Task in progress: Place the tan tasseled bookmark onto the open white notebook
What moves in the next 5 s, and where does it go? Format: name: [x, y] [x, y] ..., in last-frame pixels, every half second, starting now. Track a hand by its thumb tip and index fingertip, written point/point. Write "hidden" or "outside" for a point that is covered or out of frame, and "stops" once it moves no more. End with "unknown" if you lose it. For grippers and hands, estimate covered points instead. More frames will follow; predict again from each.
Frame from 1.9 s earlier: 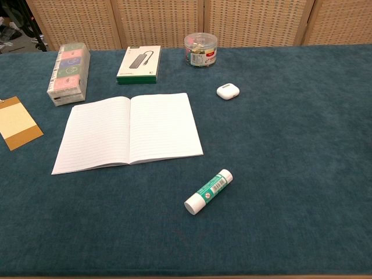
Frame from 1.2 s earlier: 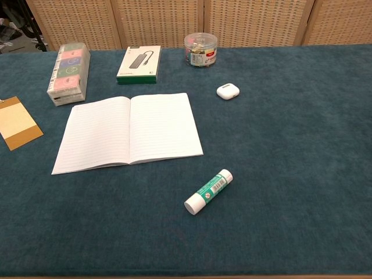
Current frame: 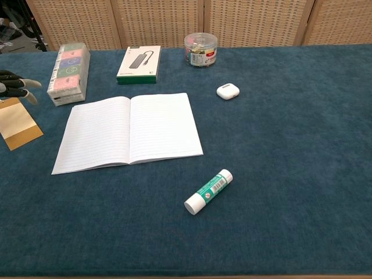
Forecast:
tan tasseled bookmark: [15, 122] [16, 122] [15, 121] [10, 108] [17, 77] [85, 49] [129, 77] [141, 115] [140, 123] [142, 125] [142, 126]
five-fingered robot hand: [0, 130]/[37, 104] [2, 135]/[39, 109] [3, 136]/[34, 115] [1, 124]/[30, 105] [12, 92]/[39, 74] [73, 66]/[104, 51] [114, 92]/[147, 79] [126, 128]/[159, 116] [125, 134]/[157, 123] [127, 137]/[159, 125] [127, 139]/[159, 126]

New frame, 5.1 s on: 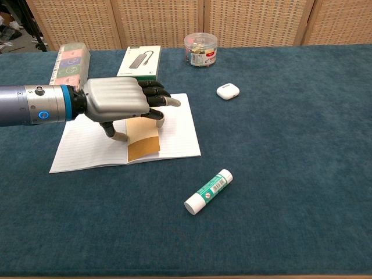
five-fingered robot hand: [127, 139]/[159, 127] [123, 137]/[167, 118] [115, 141]/[165, 118] [98, 158]/[153, 128] [96, 182]/[151, 152] [98, 192]/[152, 160] [96, 199]/[152, 169] [96, 200]/[151, 171] [96, 200]/[152, 172] [97, 198]/[154, 169] [99, 172]/[155, 136]

